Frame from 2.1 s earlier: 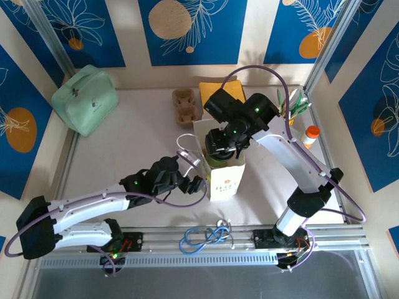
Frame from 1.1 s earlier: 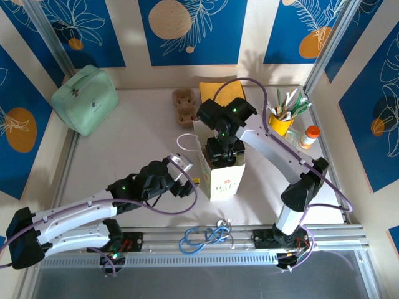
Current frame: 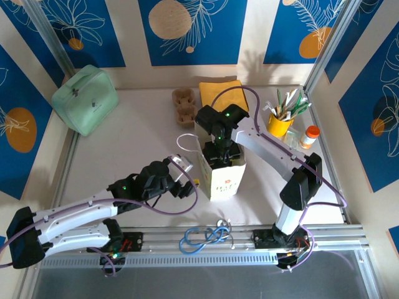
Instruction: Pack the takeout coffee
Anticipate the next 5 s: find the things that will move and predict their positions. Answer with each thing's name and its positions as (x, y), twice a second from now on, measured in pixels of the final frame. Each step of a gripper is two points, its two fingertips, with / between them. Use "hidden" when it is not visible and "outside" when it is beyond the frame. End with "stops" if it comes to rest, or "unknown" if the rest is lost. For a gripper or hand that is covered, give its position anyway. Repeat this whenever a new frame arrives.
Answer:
robot's right gripper: (214, 162)/(229, 159) (215, 164)/(230, 161) (215, 165)/(230, 162) (215, 166)/(230, 162) (215, 166)/(230, 162) (216, 167)/(231, 164) (216, 168)/(231, 164) (217, 167)/(232, 163) (219, 167)/(234, 164) stops

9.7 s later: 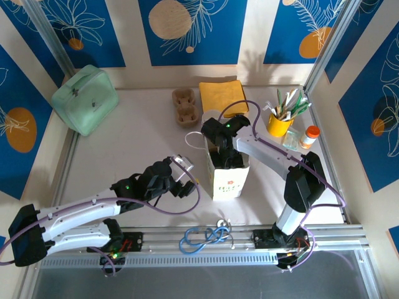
robot's right gripper: (219, 172)/(233, 170) (219, 172)/(233, 170) (219, 172)/(233, 170) (218, 173)/(234, 170) (214, 173)/(236, 170) (214, 173)/(237, 169) (214, 170)/(236, 166) (215, 164)/(236, 161) (216, 164)/(235, 161) (216, 163)/(236, 160) (216, 155)/(235, 153)

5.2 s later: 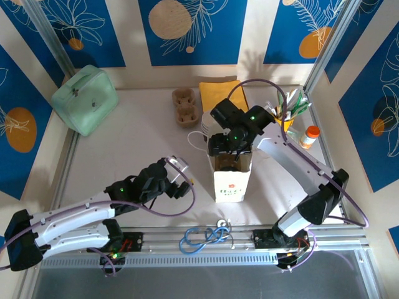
robot's left gripper: (175, 164)/(190, 179) (174, 163)/(190, 179) (172, 160)/(189, 175) (169, 155)/(188, 170) (155, 145)/(178, 157) stops
robot's right gripper: (217, 152)/(237, 149) (221, 141)/(242, 139) (232, 127)/(254, 124) (257, 111)/(279, 112) (274, 98)/(295, 103) (268, 99)/(284, 101) (270, 100)/(282, 101) (271, 102)/(283, 102) (273, 103)/(283, 104) (277, 110)/(284, 111) (282, 108)/(285, 109)

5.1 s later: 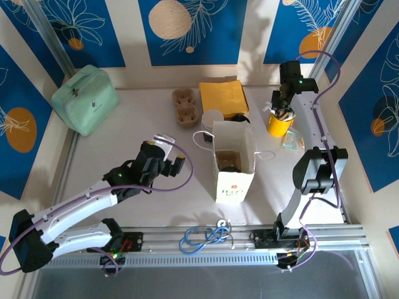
brown paper-wrapped straw: (283, 110) (282, 106) (279, 99) (261, 101) (245, 123) (237, 142) (229, 160) (230, 164) (233, 165) stops
robot's left gripper: (156, 145)/(179, 155) (156, 144)/(179, 154) (158, 141)/(181, 153) (163, 139)/(185, 151) (160, 136)/(183, 147) (160, 136)/(183, 148) (162, 130)/(186, 141) (162, 129)/(186, 141) (165, 130)/(188, 142) (164, 128)/(188, 140) (160, 124)/(184, 135)
robot's right gripper: (283, 107)/(286, 107) (288, 98)/(290, 98) (290, 93)/(291, 93) (283, 101)/(283, 101) (264, 121)/(264, 121) (253, 135)/(253, 135) (230, 136)/(235, 134) (221, 112)/(230, 109) (240, 85)/(252, 83) (234, 84)/(246, 83) (228, 93)/(240, 91)

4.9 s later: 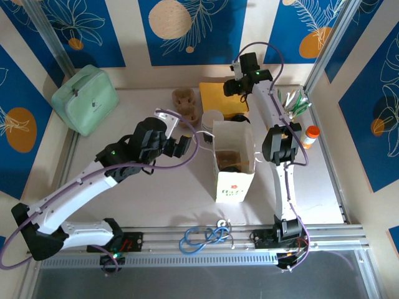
yellow napkin: (223, 97) (223, 97) (223, 97) (222, 97) (222, 97) (227, 78) (231, 60) (223, 107) (219, 138) (223, 144) (228, 147)
robot's left gripper: (160, 124)/(185, 135) (160, 124)/(184, 136) (160, 124)/(184, 136) (159, 124)/(184, 136) (158, 124)/(183, 135) (157, 123)/(182, 134) (160, 125)/(185, 136) (164, 130)/(188, 141) (165, 131)/(188, 142) (165, 133)/(188, 144) (165, 135)/(188, 146)
robot's right gripper: (228, 91)/(241, 89) (224, 103)/(238, 99) (223, 104)/(236, 100) (228, 102)/(234, 101) (233, 96)/(235, 96) (237, 81)/(237, 81) (245, 61)/(245, 61) (236, 109)/(236, 109) (233, 140)/(233, 140) (238, 147)/(238, 147) (240, 156)/(240, 156)

